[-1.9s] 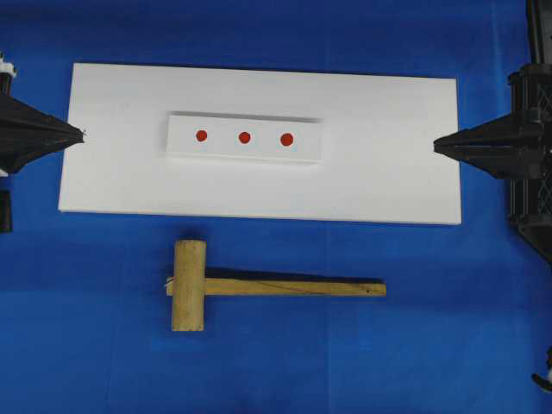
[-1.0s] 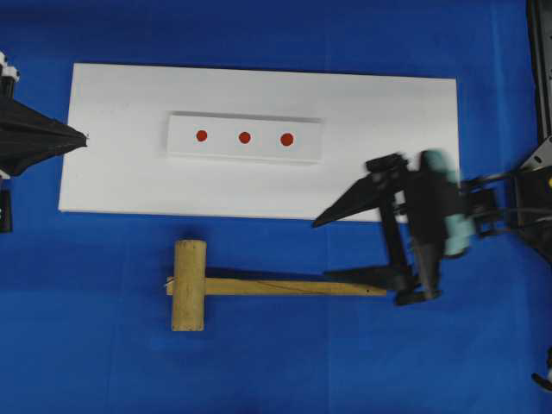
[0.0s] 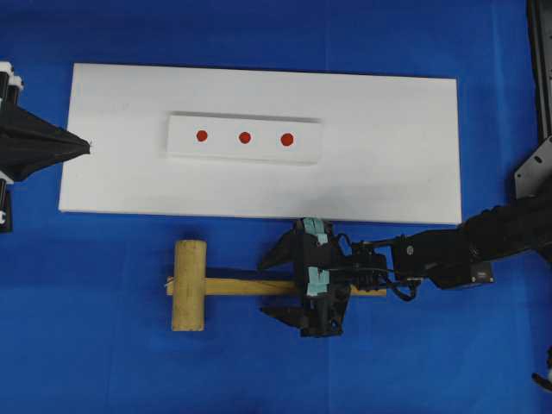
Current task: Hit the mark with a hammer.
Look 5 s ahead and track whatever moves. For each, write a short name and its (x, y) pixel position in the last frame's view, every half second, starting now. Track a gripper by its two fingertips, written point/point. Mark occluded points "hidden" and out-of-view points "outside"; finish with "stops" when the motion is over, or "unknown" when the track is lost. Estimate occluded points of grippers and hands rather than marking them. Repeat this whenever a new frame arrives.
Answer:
wooden mallet: (266, 286) (268, 277) (270, 267) (273, 258) (271, 202) (270, 146) (267, 129) (262, 123) (258, 117) stops
left gripper: (90, 144)/(90, 153) (89, 144)/(89, 153) (89, 144)/(89, 153) (89, 144)/(89, 153) (89, 144)/(89, 153) (89, 144)/(89, 153) (90, 136)/(88, 157) (91, 126)/(88, 162) (93, 115)/(87, 168) (145, 105)/(144, 158) (184, 106)/(186, 148)
right gripper: (258, 268)/(260, 310) (259, 261)/(262, 296) (261, 254)/(263, 283) (262, 248)/(264, 269) (258, 192)/(260, 213) (254, 136)/(255, 157) (250, 118)/(253, 139) (246, 111)/(252, 133) (242, 104)/(250, 127) stops

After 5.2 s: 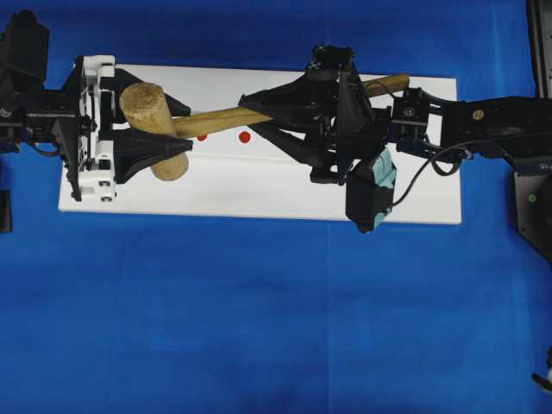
wooden mallet: (254, 116) (255, 121) (255, 127) (255, 135) (255, 140) (255, 138) (256, 136) (268, 139) (274, 134) (278, 119) (280, 130)
left gripper: (191, 111)/(193, 145) (191, 116)/(192, 151) (190, 120)/(191, 157) (190, 127)/(189, 164) (189, 131)/(188, 169) (188, 125)/(187, 170) (185, 114)/(185, 172) (131, 110)/(130, 170) (63, 115)/(61, 174) (57, 118)/(54, 176) (58, 119)/(55, 177)
right gripper: (239, 102)/(248, 126) (243, 96)/(249, 136) (246, 94)/(251, 145) (248, 106)/(252, 152) (251, 120)/(252, 154) (253, 132)/(253, 147) (255, 129)/(255, 143) (267, 132)/(265, 147) (274, 126)/(271, 142) (279, 112)/(275, 127) (285, 124)/(280, 139)

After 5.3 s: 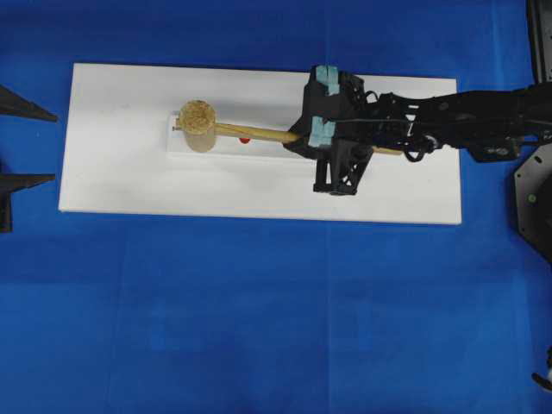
wooden mallet: (280, 136) (316, 104) (324, 132) (333, 131) (366, 116) (372, 145) (367, 126) (337, 128) (275, 131) (264, 133) (264, 134)
left gripper: (58, 119)/(55, 177) (58, 119)/(55, 177) (58, 119)/(55, 177) (58, 119)/(55, 177) (58, 119)/(55, 177) (58, 119)/(55, 177) (58, 119)/(55, 177) (58, 119)/(55, 177) (58, 117)/(56, 175) (80, 104)/(82, 160) (151, 97)/(155, 153)
right gripper: (288, 131)/(283, 146) (322, 101)/(316, 117) (331, 128)/(324, 144) (339, 126)/(332, 141) (374, 112)/(366, 129) (380, 142)/(372, 157) (375, 122)/(367, 138) (344, 122)/(337, 138) (279, 126)/(274, 142) (268, 128)/(263, 144) (267, 128)/(263, 144)

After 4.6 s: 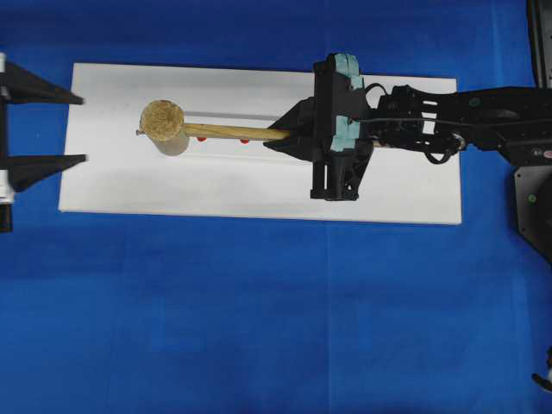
wooden mallet: (264, 134) (264, 134) (264, 134) (264, 134) (264, 135) (263, 138) (261, 134) (258, 136) (257, 144) (253, 147) (261, 148)
left gripper: (84, 102)/(87, 158) (164, 97)/(168, 152) (192, 107)/(195, 148) (203, 112)/(205, 147) (202, 115)/(205, 148) (200, 120)/(203, 151) (195, 135)/(199, 149) (193, 148)/(196, 152) (193, 154)/(196, 158) (189, 156)/(191, 158) (173, 157)/(175, 158)
right gripper: (267, 129)/(263, 144) (267, 128)/(263, 144) (267, 128)/(263, 144) (267, 128)/(263, 145) (266, 125)/(263, 149) (264, 116)/(264, 159) (262, 111)/(264, 162) (260, 114)/(263, 165) (257, 128)/(260, 161) (252, 136)/(255, 156) (260, 137)/(263, 157)

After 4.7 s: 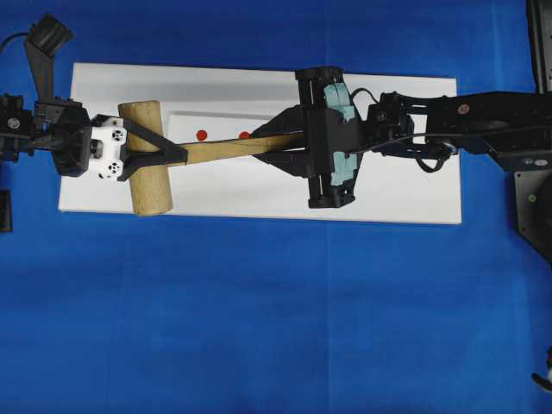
wooden mallet: (251, 147) (268, 149) (286, 150) (291, 174) (277, 233) (271, 271) (267, 280) (263, 289) (260, 295) stops
left gripper: (185, 155)/(188, 156) (165, 157)/(166, 159) (136, 158)/(137, 162) (109, 137)/(112, 160) (104, 104)/(110, 151) (102, 95)/(106, 147) (100, 95)/(104, 147) (98, 96)/(102, 147) (95, 95)/(99, 147) (90, 94)/(93, 146) (83, 93)/(86, 145)
right gripper: (250, 135)/(253, 155) (267, 138)/(270, 157) (286, 140)/(288, 159) (295, 164)/(296, 184) (286, 222)/(285, 243) (278, 260)/(278, 281) (277, 270)/(275, 290) (275, 280)/(272, 299) (276, 269)/(275, 295) (280, 228)/(284, 270) (298, 175)/(304, 231)

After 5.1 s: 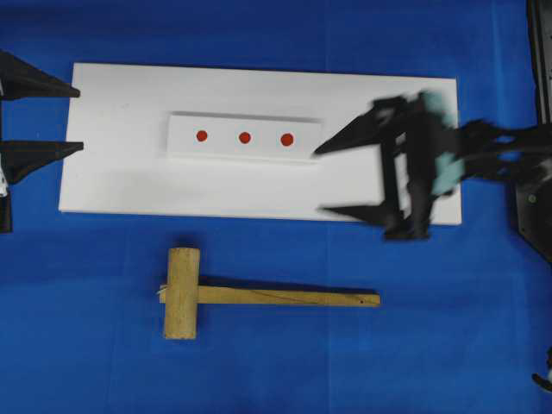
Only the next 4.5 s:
left gripper: (80, 93)/(84, 146) (70, 104)/(72, 158) (63, 115)/(62, 170) (65, 122)/(63, 175) stops
right gripper: (314, 153)/(318, 209) (386, 142)/(387, 194) (443, 136)/(441, 184) (441, 143)/(440, 191) stops

